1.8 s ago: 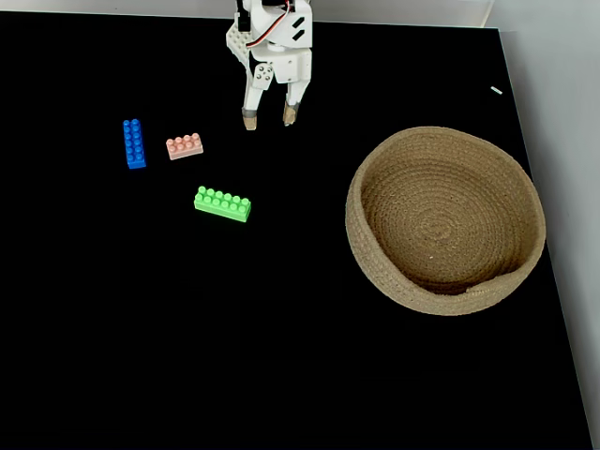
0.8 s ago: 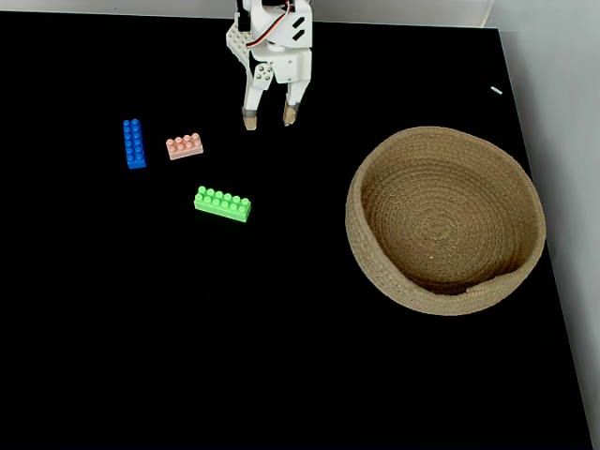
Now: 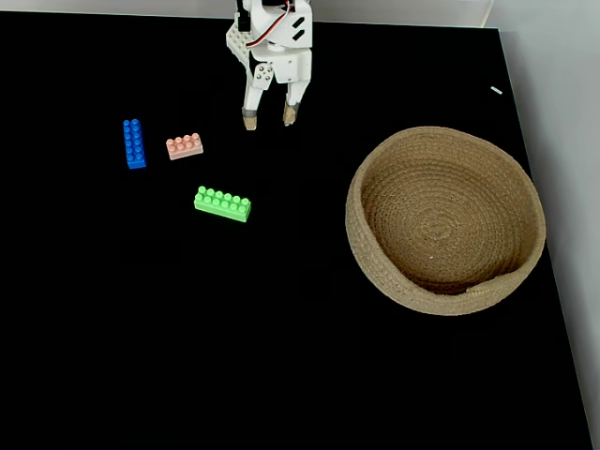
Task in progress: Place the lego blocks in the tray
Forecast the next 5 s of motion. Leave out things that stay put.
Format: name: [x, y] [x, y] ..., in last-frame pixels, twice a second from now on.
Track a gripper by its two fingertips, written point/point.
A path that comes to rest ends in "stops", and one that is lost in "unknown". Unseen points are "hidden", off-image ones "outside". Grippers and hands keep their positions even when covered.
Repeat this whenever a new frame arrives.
white robot gripper: [250, 128]/[287, 125] [251, 135]/[289, 130] [256, 145]/[291, 136] [272, 147]/[281, 135] [269, 155]/[266, 143] [244, 178]/[250, 159] [220, 201]/[234, 175] [206, 216]/[225, 184] [206, 214]/[221, 188] [204, 209]/[217, 187] [196, 205]/[211, 184]

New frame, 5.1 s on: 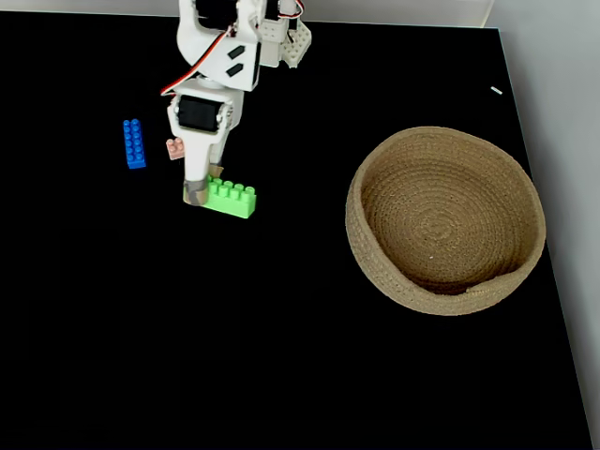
green lego block: [223, 196] [320, 225] [417, 254] [484, 271] [496, 270] stops
pink lego block: [185, 146] [185, 146] [185, 146] [185, 146] [185, 146] [185, 146] [185, 146] [187, 146] [187, 145] [187, 140] [258, 162]
white robot gripper: [195, 204]/[210, 183] [286, 220]/[293, 200] [376, 235]/[375, 217] [359, 232]/[362, 217] [225, 197]/[241, 183] [172, 166]/[187, 141] [181, 158]/[194, 129] [183, 159]/[197, 126] [186, 158]/[197, 127] [188, 154]/[195, 132] [262, 173]/[262, 154]

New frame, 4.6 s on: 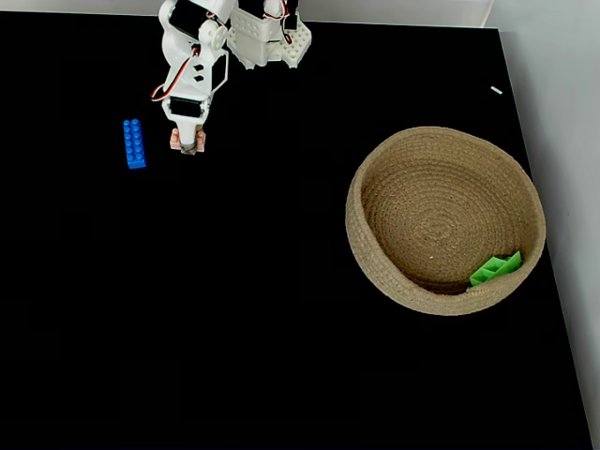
pink lego block: [187, 140] [276, 167] [364, 195] [418, 226] [418, 262] [419, 284] stops
white robot gripper: [188, 154]/[194, 133] [281, 178]/[279, 159] [373, 203]/[364, 186] [420, 219]/[408, 205] [398, 224]/[390, 214] [292, 209]/[297, 198] [153, 179]/[169, 154] [152, 165]/[163, 128] [147, 154]/[160, 117] [135, 151]/[153, 125] [124, 148]/[146, 133]

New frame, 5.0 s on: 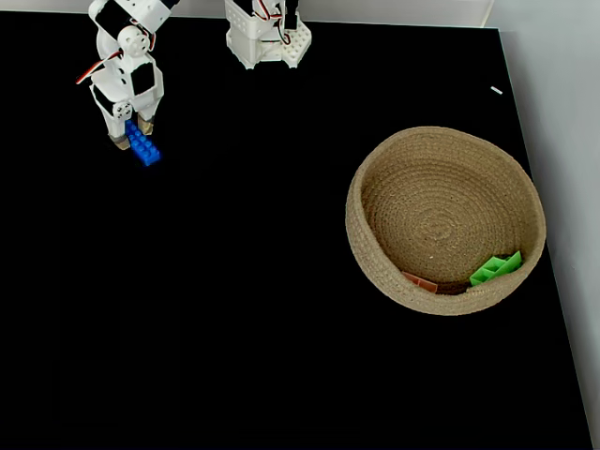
blue lego block: [141, 143] [202, 173] [262, 203] [405, 216] [451, 211] [456, 262] stops
white robot gripper: [124, 148]/[146, 133] [185, 179]/[203, 164] [247, 209]/[260, 194] [396, 228]/[393, 212] [441, 214]/[436, 198] [414, 201]/[410, 187] [320, 128]/[319, 123] [283, 117]/[283, 113] [278, 138]/[277, 133] stops

